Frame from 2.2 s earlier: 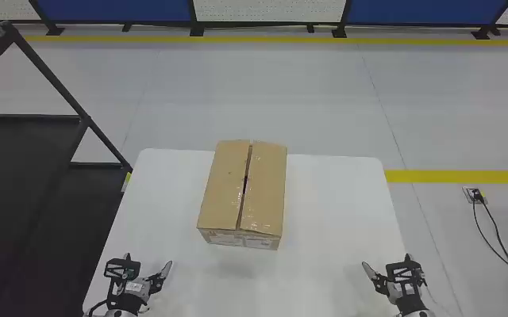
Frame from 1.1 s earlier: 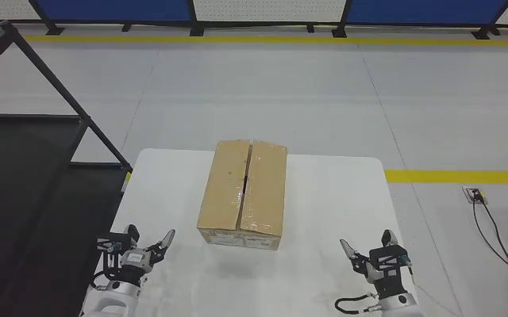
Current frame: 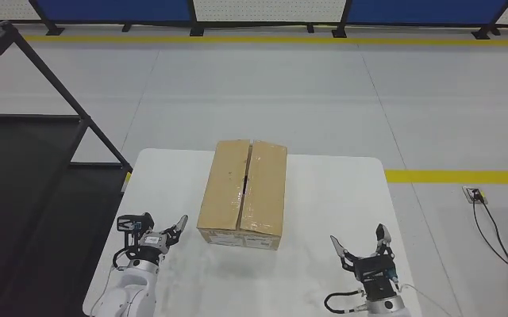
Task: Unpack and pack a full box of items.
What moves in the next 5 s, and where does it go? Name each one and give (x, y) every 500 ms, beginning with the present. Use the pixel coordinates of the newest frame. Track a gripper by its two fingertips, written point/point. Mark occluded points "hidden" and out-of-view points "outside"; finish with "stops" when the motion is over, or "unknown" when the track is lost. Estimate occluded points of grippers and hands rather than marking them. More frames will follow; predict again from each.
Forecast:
brown cardboard box: (244, 196) (244, 196) (249, 196) (255, 196) (258, 197) (260, 196) (264, 195) stops
robot's left gripper: (145, 216)/(188, 217) (157, 211)/(200, 214) (172, 213)/(213, 220) (189, 216)/(229, 229) (179, 220)/(220, 230) (199, 221)/(238, 239) (212, 217)/(251, 239) (224, 216)/(261, 242) (186, 213)/(226, 226) (172, 213)/(213, 224) (166, 209)/(208, 217)
robot's right gripper: (328, 239)/(384, 226) (314, 239)/(367, 221) (314, 239)/(365, 221) (302, 244)/(348, 222) (297, 246)/(340, 221) (286, 243)/(323, 217) (286, 230)/(320, 206) (303, 220)/(337, 200) (296, 216)/(326, 194) (294, 203)/(308, 190) (299, 201)/(299, 201)

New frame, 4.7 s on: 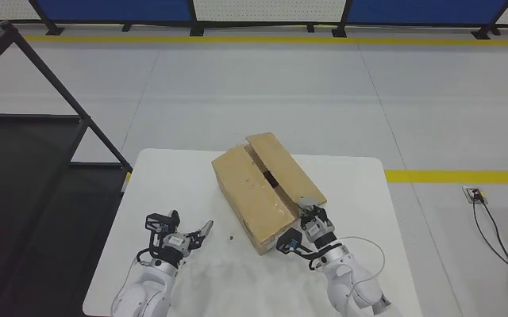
brown cardboard box: (267, 194) (264, 200) (264, 206) (264, 212) (264, 216) (264, 216) (264, 216) (268, 213) (273, 209) (278, 206) (281, 206)
robot's left gripper: (172, 212)/(214, 223) (157, 207)/(199, 213) (135, 206)/(178, 206) (132, 200)/(176, 199) (142, 187)/(185, 188) (152, 176)/(195, 179) (164, 174)/(206, 181) (169, 176)/(210, 186) (175, 182)/(215, 194) (184, 192)/(223, 211) (194, 202)/(232, 224)
robot's right gripper: (297, 200)/(302, 195) (296, 206)/(296, 206) (297, 215)/(297, 214) (298, 224)/(298, 223) (293, 246)/(309, 224) (281, 302)/(303, 266) (247, 295)/(261, 261) (257, 275)/(276, 245) (284, 266)/(305, 238) (309, 249)/(346, 223) (312, 241)/(359, 217)

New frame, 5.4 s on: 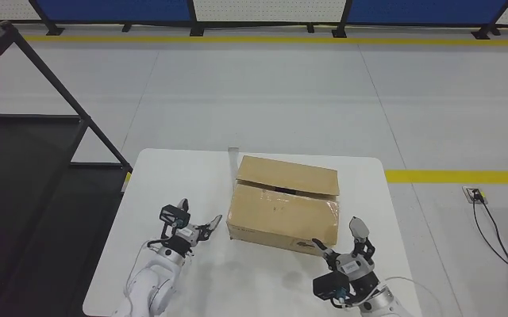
clear tape strip: (233, 169) (234, 170) (236, 174) (236, 174) (236, 174) (236, 174) (236, 174) (223, 170) (206, 172) (199, 178) (186, 178)
robot's left gripper: (183, 200)/(223, 218) (194, 198)/(234, 215) (207, 206)/(245, 228) (178, 193)/(218, 208) (178, 187)/(217, 202) (199, 167)/(233, 190) (207, 163)/(242, 184) (195, 157)/(234, 173) (176, 161)/(219, 171) (151, 169)/(196, 170) (148, 171)/(193, 171)
robot's right gripper: (311, 242)/(357, 218) (317, 246)/(365, 223) (318, 246)/(367, 224) (325, 246)/(377, 227) (326, 244)/(378, 224) (338, 249)/(394, 233) (346, 254)/(405, 241) (342, 250)/(399, 235) (339, 246)/(395, 230) (332, 240)/(386, 222) (327, 240)/(379, 220)

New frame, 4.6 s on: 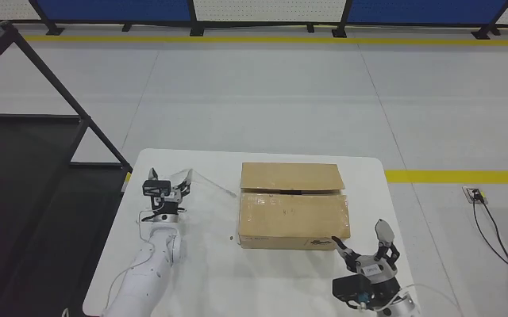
clear tape strip: (198, 179) (183, 178) (177, 181) (171, 184) (168, 186) (162, 185) (158, 184) (155, 184) (155, 183) (156, 182) (164, 182)
robot's left gripper: (149, 170)/(194, 171) (147, 169)/(193, 169) (131, 167)/(182, 164) (118, 174)/(173, 170) (109, 179)/(165, 171) (106, 178)/(164, 171) (94, 179)/(154, 169) (90, 179)/(150, 169) (91, 178)/(151, 169) (91, 178)/(151, 168) (102, 175)/(161, 168)
robot's right gripper: (331, 240)/(384, 221) (326, 241)/(378, 220) (316, 246)/(364, 215) (310, 250)/(354, 213) (323, 246)/(359, 199) (327, 230)/(350, 194) (341, 205)/(355, 182) (344, 204)/(347, 195) (346, 225)/(334, 209) (346, 229)/(334, 211) (337, 238)/(327, 219)

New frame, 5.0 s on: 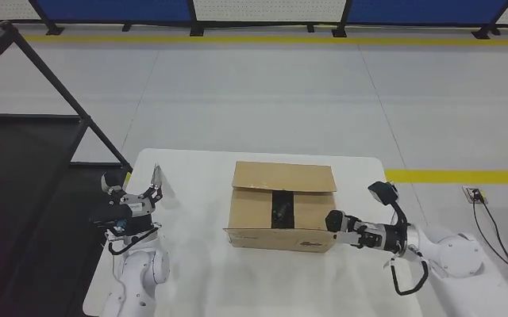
brown cardboard box: (283, 208) (283, 213) (283, 217) (283, 217) (283, 217) (283, 217) (283, 217) (283, 215) (283, 214) (283, 214) (281, 218)
clear tape strip: (164, 182) (165, 181) (163, 178) (163, 177) (162, 177) (155, 178) (151, 179) (145, 182) (138, 184) stops
robot's left gripper: (102, 175)/(161, 168) (102, 172)/(161, 165) (100, 170)/(159, 162) (101, 169)/(159, 162) (100, 169)/(159, 161) (88, 175)/(146, 164) (87, 172)/(145, 161) (80, 178)/(138, 165) (70, 184)/(129, 169) (67, 185)/(126, 169) (74, 181)/(133, 167)
robot's right gripper: (337, 238)/(327, 219) (321, 280)/(311, 249) (313, 298)/(306, 262) (312, 285)/(309, 259) (317, 285)/(302, 249) (337, 215)/(319, 213) (319, 194)/(318, 210) (316, 157)/(313, 177) (309, 123)/(320, 146) (301, 133)/(320, 153) (304, 138)/(324, 158)

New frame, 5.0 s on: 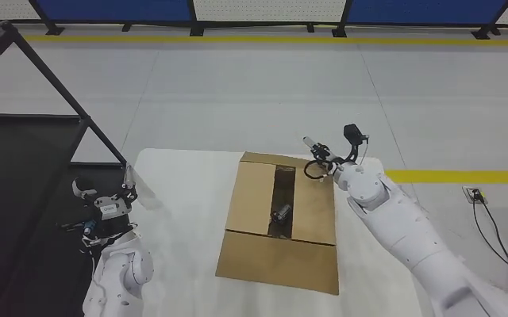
clear tape strip: (139, 183) (140, 183) (139, 181) (143, 189) (136, 195) (126, 201) (115, 206) (114, 207) (115, 206) (121, 203) (126, 196)
robot's left gripper: (74, 181)/(133, 167) (75, 180)/(134, 167) (74, 180)/(132, 167) (80, 183)/(138, 172) (85, 188)/(142, 179) (71, 196)/(128, 183) (48, 209)/(106, 191) (46, 209)/(104, 190) (47, 208)/(105, 190) (55, 203)/(112, 186) (64, 193)/(122, 179)
robot's right gripper: (304, 138)/(324, 158) (289, 146)/(299, 162) (268, 183)/(284, 195) (254, 183)/(269, 199) (249, 167)/(257, 188) (222, 158)/(236, 177) (191, 179)/(221, 187) (183, 201)/(218, 196) (182, 206)/(218, 196) (204, 179)/(235, 169) (234, 186)/(269, 173)

